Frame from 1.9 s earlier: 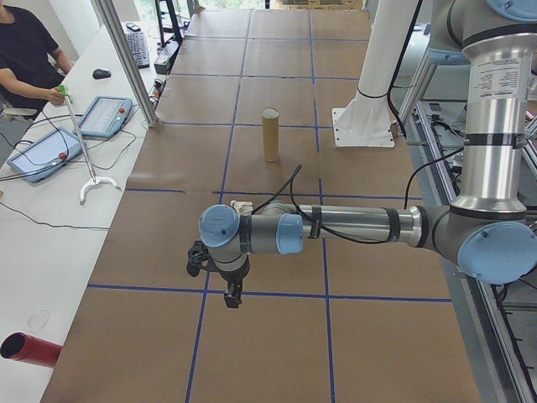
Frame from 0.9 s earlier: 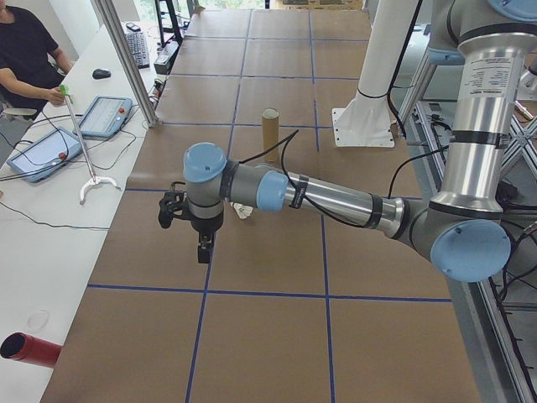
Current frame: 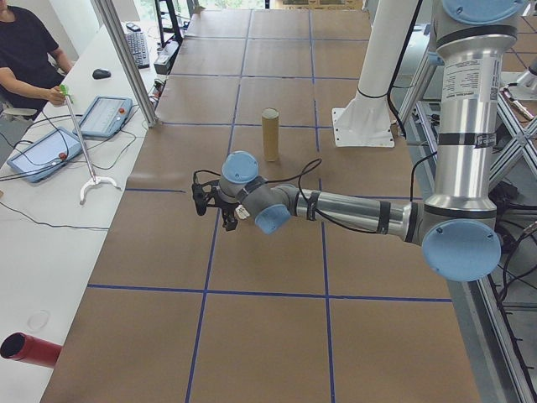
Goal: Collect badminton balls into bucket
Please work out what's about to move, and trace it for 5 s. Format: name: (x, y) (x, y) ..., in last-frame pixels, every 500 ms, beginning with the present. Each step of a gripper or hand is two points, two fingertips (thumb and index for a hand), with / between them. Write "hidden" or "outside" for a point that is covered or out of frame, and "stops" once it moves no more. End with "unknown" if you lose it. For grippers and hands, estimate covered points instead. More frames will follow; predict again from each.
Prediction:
black robot gripper: (228, 230)/(234, 223) (236, 225)/(241, 218) (243, 220)/(247, 212) (247, 217)/(250, 209) (246, 216)/(249, 209) (246, 215)/(248, 209) (246, 214)/(248, 210) (244, 205)/(246, 201) (242, 193)/(243, 190) (240, 167)/(242, 164) (238, 141)/(240, 138)

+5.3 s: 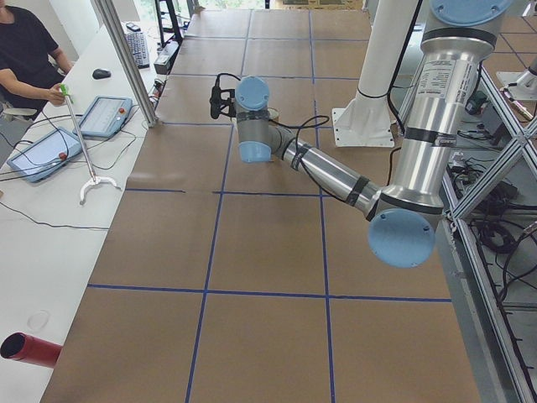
white shuttlecock: hidden (230, 87) (237, 87) (251, 86) (264, 85) (267, 83) (266, 84) (265, 86) (264, 89) (265, 92) (265, 94)
black robot gripper: (237, 126)/(239, 123) (233, 100)/(236, 97) (239, 88)/(241, 86) (252, 86)/(254, 84) (265, 84)/(267, 83) (267, 82)/(270, 81) (267, 83)/(270, 82) (268, 87)/(271, 86) (269, 90)/(272, 90) stops

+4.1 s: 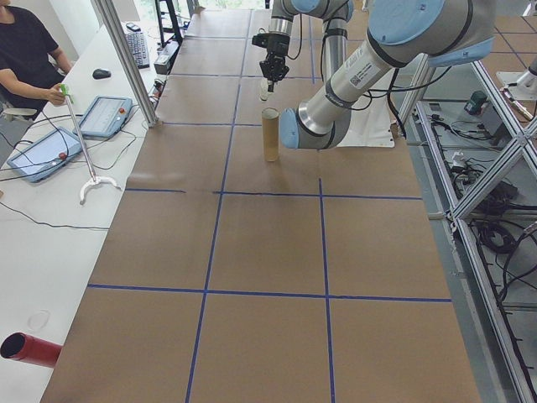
white shuttlecock: (264, 90) (265, 92) (265, 95) (266, 98) (269, 108) (270, 113) (270, 113) (270, 113) hidden hidden hidden
black robot gripper: (269, 92)/(273, 92) (269, 93)/(273, 93) (269, 95)/(273, 95) (269, 97)/(273, 97) (268, 98)/(279, 100) (266, 96)/(283, 100) (259, 91)/(280, 96) (242, 95)/(261, 95) (227, 121)/(244, 116) (211, 148)/(228, 136) (201, 178)/(215, 161)

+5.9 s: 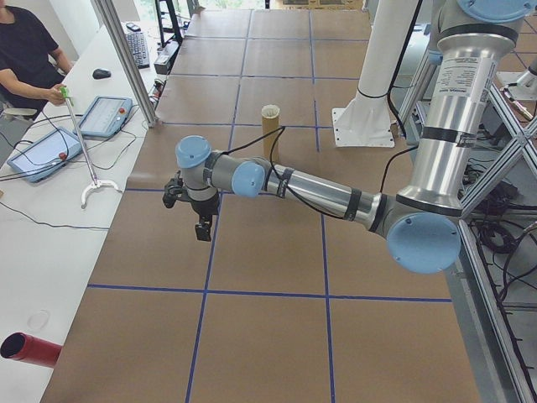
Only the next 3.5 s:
black robot gripper: (203, 240)/(208, 226) (211, 275)/(216, 263) (219, 300)/(224, 290) (226, 303)/(230, 296) stops
person's hand: (62, 86)/(65, 96) (86, 81)/(91, 83) (103, 78)/(110, 75) stops

